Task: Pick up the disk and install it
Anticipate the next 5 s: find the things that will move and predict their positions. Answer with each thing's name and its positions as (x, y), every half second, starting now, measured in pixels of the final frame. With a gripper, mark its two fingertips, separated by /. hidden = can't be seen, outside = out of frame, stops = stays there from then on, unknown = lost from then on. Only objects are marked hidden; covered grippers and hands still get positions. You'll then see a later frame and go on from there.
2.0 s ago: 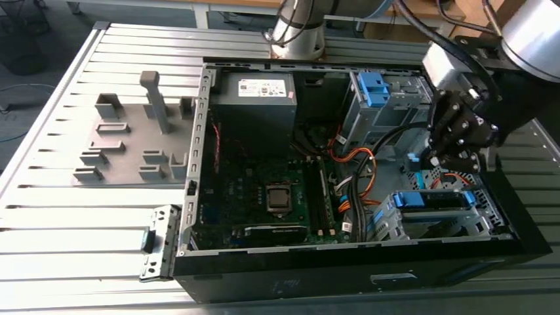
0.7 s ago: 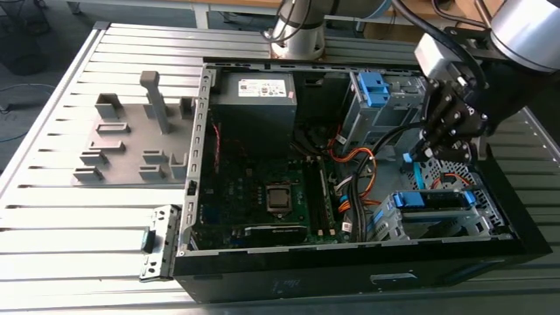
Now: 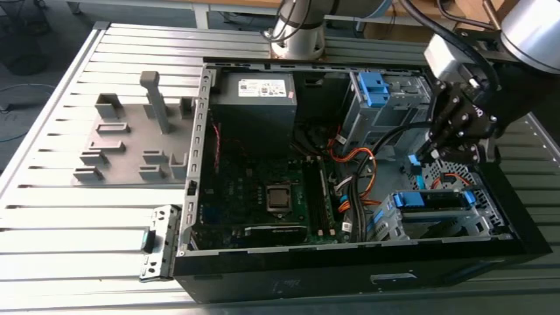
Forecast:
blue SATA data cable: (417, 171) (421, 172) (424, 173) (427, 174) (430, 174) stops
black Robotiq gripper: (417, 156)/(423, 161) (422, 156)/(427, 162) (426, 160)/(431, 166) (430, 164)/(435, 171) (436, 164)/(442, 171) (440, 164)/(445, 171) (441, 164)/(446, 171) (441, 164)/(447, 171) (439, 159)/(450, 175) (441, 157)/(453, 177) (444, 156)/(457, 179)

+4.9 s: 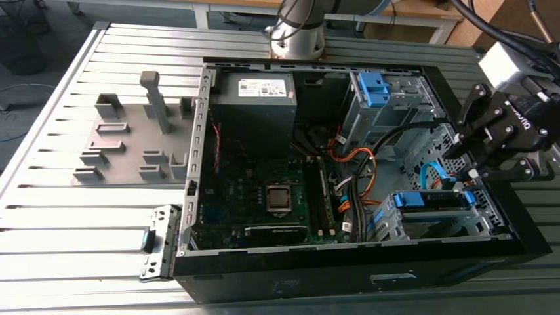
black Robotiq gripper: (443, 156)/(456, 179) (447, 157)/(460, 179) (452, 157)/(465, 179) (455, 156)/(468, 177) (458, 158)/(471, 180) (461, 167)/(474, 190) (464, 171)/(477, 194) (465, 174)/(479, 196) (463, 175)/(476, 197) stops

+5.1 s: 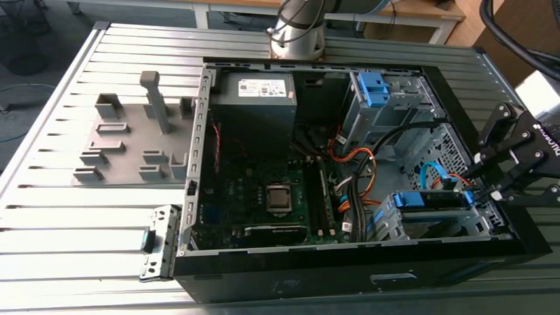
black Robotiq gripper: (461, 176)/(473, 198) (462, 178)/(472, 196) (462, 180)/(471, 194) (463, 181)/(470, 192) (464, 182)/(469, 189) (465, 180)/(470, 187) (463, 179)/(469, 186) (458, 179)/(463, 186) (453, 180)/(459, 187) stops

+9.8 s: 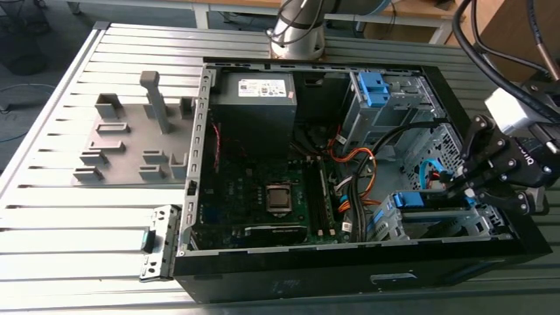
black Robotiq gripper: (444, 187)/(450, 194) (443, 188)/(448, 195) (443, 189)/(448, 196) (443, 189)/(449, 196) (444, 188)/(450, 195) (445, 186)/(451, 193) (446, 185)/(452, 192) (451, 181)/(456, 188) (456, 178)/(461, 185) (460, 175)/(465, 182) (462, 173)/(468, 180)

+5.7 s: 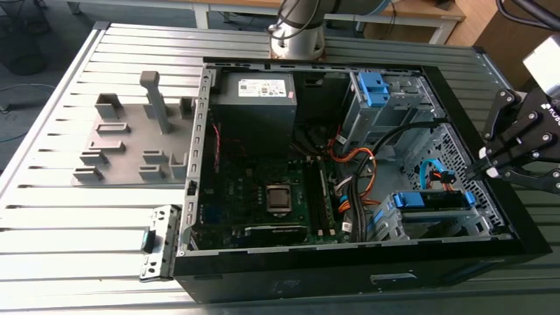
black Robotiq gripper: (465, 171)/(470, 179) (463, 169)/(470, 181) (461, 167)/(470, 183) (458, 164)/(470, 185) (454, 166)/(464, 185) (449, 168)/(459, 185) (445, 169)/(454, 185) (440, 171)/(448, 185) stops

